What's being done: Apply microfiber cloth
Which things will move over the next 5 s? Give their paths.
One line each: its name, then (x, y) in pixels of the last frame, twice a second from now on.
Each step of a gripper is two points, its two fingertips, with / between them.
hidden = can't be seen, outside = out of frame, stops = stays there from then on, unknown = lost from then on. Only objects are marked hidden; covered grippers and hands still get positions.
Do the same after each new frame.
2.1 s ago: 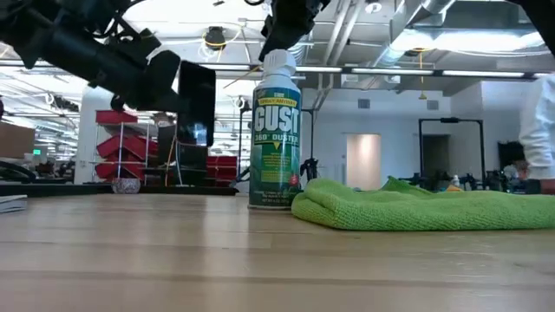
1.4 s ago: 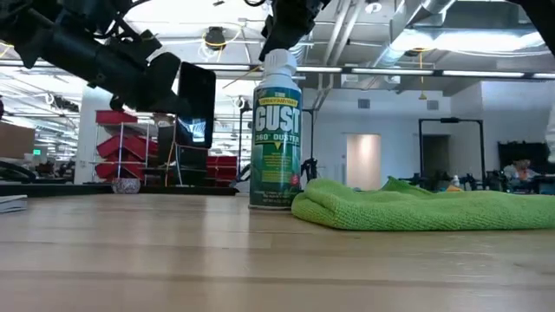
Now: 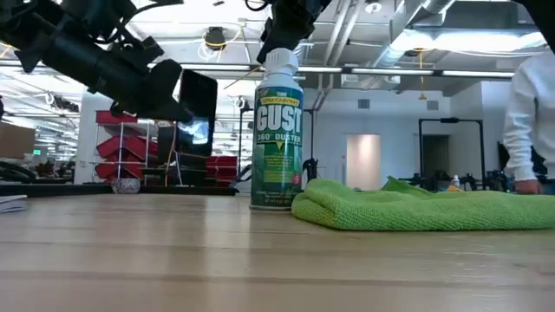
smartphone with pink case: (196, 113) (197, 111) (198, 109) (196, 102) (189, 83) (184, 65) (179, 46) (179, 50) stops
green microfiber cloth: (425, 208) (425, 208) (425, 208) (425, 208) (425, 208) (425, 208) (425, 208) (425, 208) (425, 208) (413, 209) (382, 211)
left gripper: (193, 119)/(189, 114) (192, 117)/(189, 113) (192, 116)/(188, 112) (191, 109)/(187, 106) (182, 89)/(180, 87) (177, 72)/(174, 70) (173, 53)/(171, 51) (172, 57)/(170, 55) stops
right gripper: (258, 62)/(264, 59) (262, 43)/(266, 42) (265, 25)/(269, 24) outside outside (417, 21)/(421, 22) (405, 55)/(408, 55) (412, 89)/(415, 91) (373, 142)/(378, 146) (395, 170)/(379, 144) (398, 212)/(371, 206)

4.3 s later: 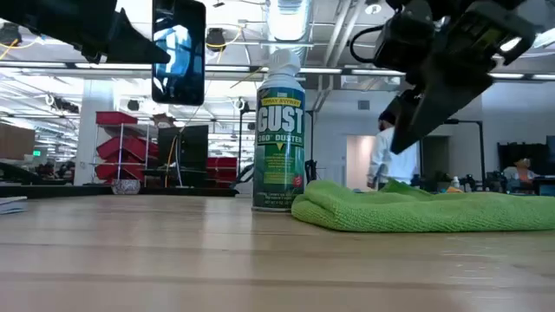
smartphone with pink case: (179, 51) (179, 52) (179, 53) (180, 48) (182, 43) (189, 16) (193, 11) stops
green microfiber cloth: (425, 208) (394, 210) (359, 206) (335, 163) (310, 119) (276, 31) (224, 4) (182, 18) (194, 12) (204, 4) (204, 6)
left gripper: (171, 59)/(169, 57) (171, 59)/(169, 57) (171, 60)/(169, 58) (173, 56)/(170, 54) (174, 52)/(172, 50) (182, 20)/(179, 21) (184, 13)/(181, 15) stops
right gripper: (394, 153)/(382, 120) (397, 196)/(374, 181) (368, 212)/(357, 207) (348, 150)/(341, 146) (328, 88)/(324, 85) outside outside (180, 7)/(180, 5) outside outside outside

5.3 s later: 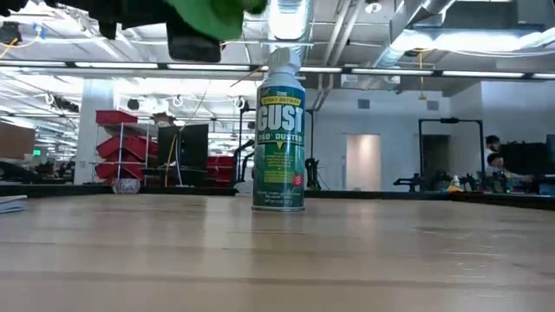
smartphone with pink case: (193, 15) hidden hidden (190, 10) hidden (177, 20) (164, 29) (160, 40) (159, 43) stops
green microfiber cloth: (212, 2) (194, 46) (184, 51) (180, 48) (199, 18) (250, 6) (346, 43) (411, 115) (447, 176) (435, 192) (434, 203)
left gripper: (183, 15)/(180, 16) (184, 12)/(181, 14) (183, 9)/(180, 10) (182, 7)/(179, 9) (178, 13)/(176, 15) (168, 20)/(166, 21) (153, 25)/(152, 26) (148, 36)/(146, 35) (146, 39)/(144, 38) stops
right gripper: outside (205, 23)/(203, 21) (196, 27)/(195, 25) (192, 23)/(191, 21) (202, 1)/(200, 0) outside outside (412, 89)/(410, 86) (444, 150)/(441, 146) (424, 120)/(433, 107) (402, 108)/(417, 92)

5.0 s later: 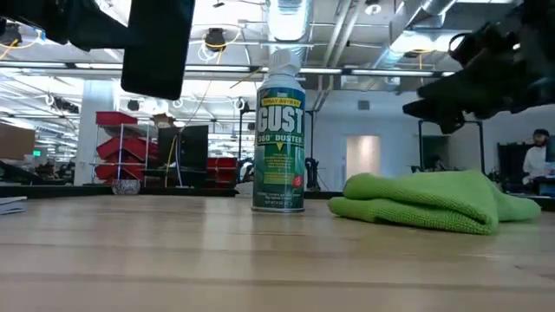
smartphone with pink case: (159, 46) (158, 48) (150, 74) (138, 122) (128, 154) (120, 174) (112, 207) stops
left gripper: (145, 42)/(143, 41) (144, 44)/(142, 43) (139, 77)/(136, 75) (128, 123)/(124, 120) (119, 153)/(115, 150) (114, 167)/(109, 165) (121, 163)/(112, 161) (134, 133)/(128, 130) (131, 102)/(128, 102) (140, 90)/(136, 89) (154, 77)/(151, 76)
right gripper: (402, 108)/(417, 92) (403, 95)/(408, 92) (407, 93)/(410, 93) (408, 95)/(411, 94) (411, 93)/(414, 92) (413, 91)/(416, 90) (416, 90)/(418, 89) (421, 88)/(424, 88) (434, 78)/(438, 78) (427, 92)/(430, 92) (423, 104)/(426, 104)

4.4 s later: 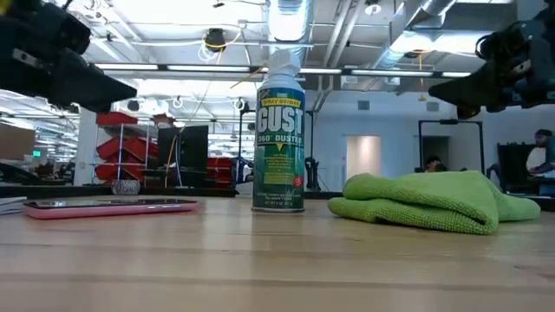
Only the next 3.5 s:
left gripper: (137, 93)/(134, 92) (151, 79)/(148, 79) (166, 66)/(162, 66) (148, 68)/(145, 68) (149, 69)/(145, 69) (151, 73)/(147, 73) (150, 77)/(145, 75) (147, 101)/(132, 86)
right gripper: (428, 90)/(431, 90) (424, 101)/(427, 101) (420, 113)/(423, 113) (421, 119)/(425, 119) (422, 123)/(425, 123) stops

